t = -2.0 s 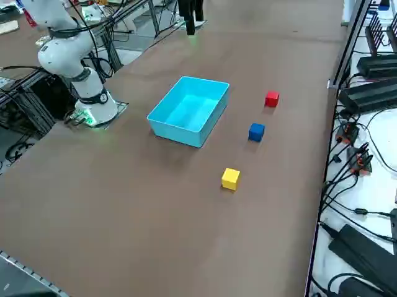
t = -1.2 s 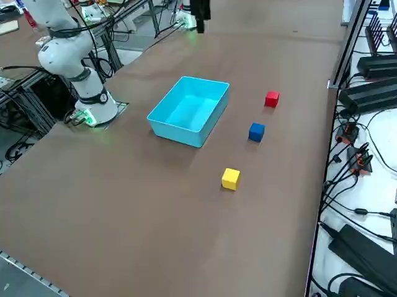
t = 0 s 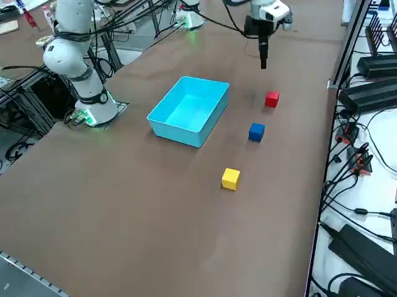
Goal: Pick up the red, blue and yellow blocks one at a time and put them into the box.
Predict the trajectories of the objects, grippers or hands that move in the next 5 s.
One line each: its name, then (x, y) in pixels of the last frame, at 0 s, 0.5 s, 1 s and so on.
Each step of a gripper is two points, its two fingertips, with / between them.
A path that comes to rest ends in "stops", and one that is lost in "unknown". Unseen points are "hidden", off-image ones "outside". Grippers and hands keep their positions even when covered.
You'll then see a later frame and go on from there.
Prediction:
red block: (272, 99) (272, 99) (272, 99) (272, 99) (272, 99) (272, 99) (269, 95) (253, 77) (227, 78) (203, 86) (197, 97)
gripper: (263, 67)/(263, 55) (271, 79)/(271, 67) (272, 93)/(275, 80) (271, 98)/(274, 87) (272, 103)/(274, 91) (271, 106)/(274, 95) (272, 103)/(275, 94) (257, 81)/(261, 72) (220, 83)/(225, 74) (200, 92)/(205, 83) (195, 103)/(200, 95)

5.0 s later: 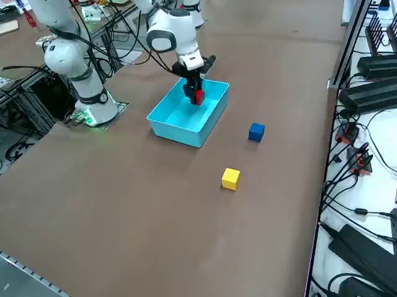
gripper: (195, 103)/(200, 95) (196, 106)/(201, 98) (196, 104)/(203, 93) (193, 93)/(199, 82) (207, 87)/(215, 75) (236, 103)/(244, 90) (251, 118)/(260, 104) (252, 129)/(261, 115) (251, 136)/(261, 122) stops

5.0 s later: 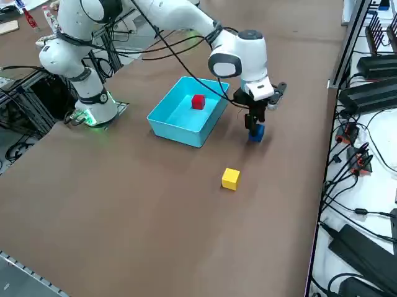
blue block: (256, 132) (255, 123) (253, 114) (245, 105) (215, 100) (194, 102) (186, 110) (182, 113) stops
gripper: (254, 135)/(262, 121) (251, 139)/(259, 126) (257, 133)/(262, 123) (243, 109)/(249, 99) (205, 99)/(212, 90) (191, 109)/(198, 100) (182, 116)/(189, 107) (178, 119)/(185, 110) (181, 117)/(189, 106) (188, 97)/(197, 86) (214, 102)/(224, 90)

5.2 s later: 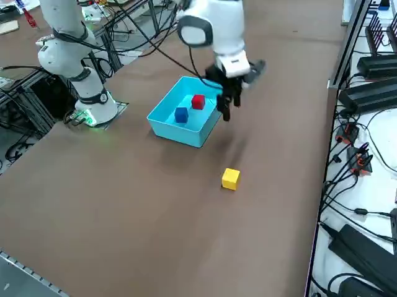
yellow block: (231, 179) (231, 179) (231, 179) (231, 179) (230, 180) (231, 176) (234, 158) (238, 141) (227, 123) (211, 104) (202, 99)
gripper: (226, 119)/(237, 106) (233, 148)/(243, 132) (228, 168)/(238, 150) (232, 178)/(241, 160) (230, 187)/(239, 169) (229, 189)/(237, 172) (231, 187)/(237, 173) (240, 161)/(246, 147) (231, 105)/(237, 93) (209, 92)/(214, 82) (200, 107)/(206, 98)

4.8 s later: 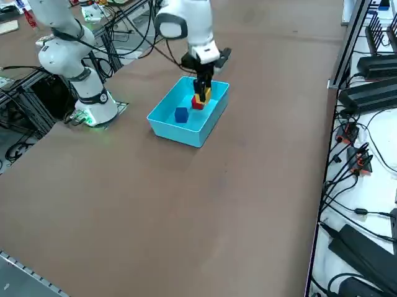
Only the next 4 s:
yellow block: (203, 95) (201, 102) (200, 109) (203, 114) stops
gripper: (204, 100)/(209, 91) (199, 110)/(205, 101) (200, 115)/(206, 106) (202, 120)/(207, 110) (200, 114)/(208, 102) (197, 86)/(206, 73) (203, 46)/(212, 34) (195, 37)/(203, 23) (198, 28)/(206, 15)

